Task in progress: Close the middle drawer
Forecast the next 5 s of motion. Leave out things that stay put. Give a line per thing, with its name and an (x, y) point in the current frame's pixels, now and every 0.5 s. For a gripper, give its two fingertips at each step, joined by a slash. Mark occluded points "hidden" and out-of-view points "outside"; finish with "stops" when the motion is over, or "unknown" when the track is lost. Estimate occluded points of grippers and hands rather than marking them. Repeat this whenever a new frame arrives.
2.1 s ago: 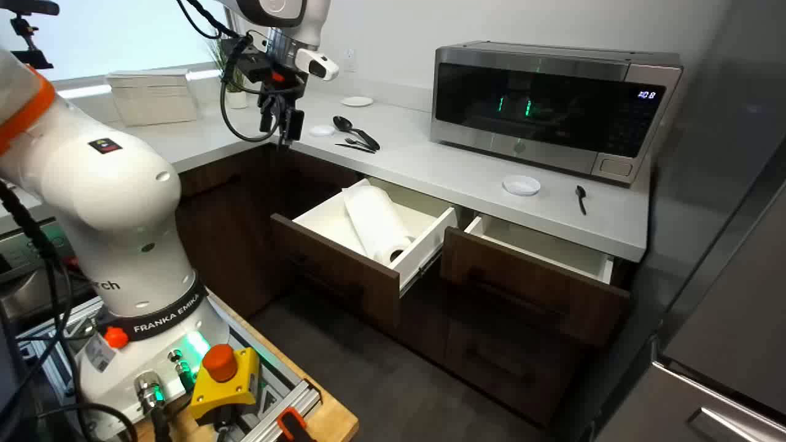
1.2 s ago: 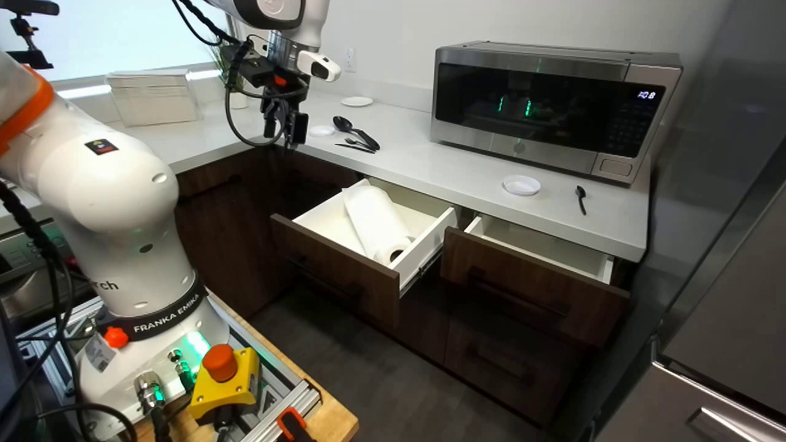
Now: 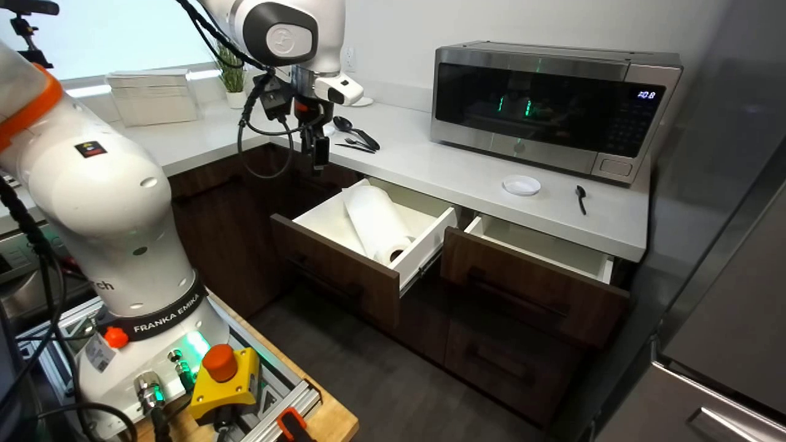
gripper: (317, 177)/(307, 156) (317, 177)/(308, 156) (317, 177)/(307, 156) (354, 186)/(332, 176) (368, 193)/(341, 185) (368, 194)/(341, 186) (353, 225)/(321, 214) (352, 232)/(319, 221) (354, 238)/(322, 226) (341, 267)/(309, 253) (347, 276)/(313, 265)

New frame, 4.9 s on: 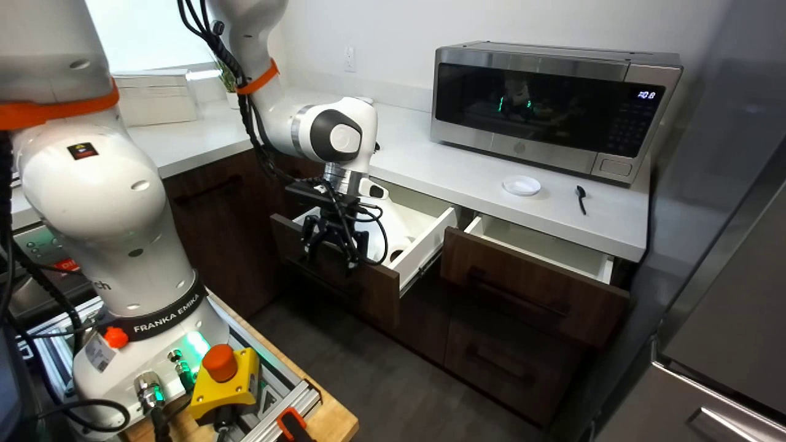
dark wooden drawer with paper towel roll: (359, 243) (365, 239) (371, 235) (382, 228) (393, 221) stops
gripper: (346, 276)/(313, 265) (359, 266)/(325, 256) (376, 254)/(342, 248) (388, 240)/(358, 237) (404, 224)/(378, 223) (396, 245)/(370, 243) (377, 257)/(346, 255) (381, 242)/(352, 237) (392, 223)/(365, 214) (408, 220)/(383, 212) (400, 231)/(376, 224)

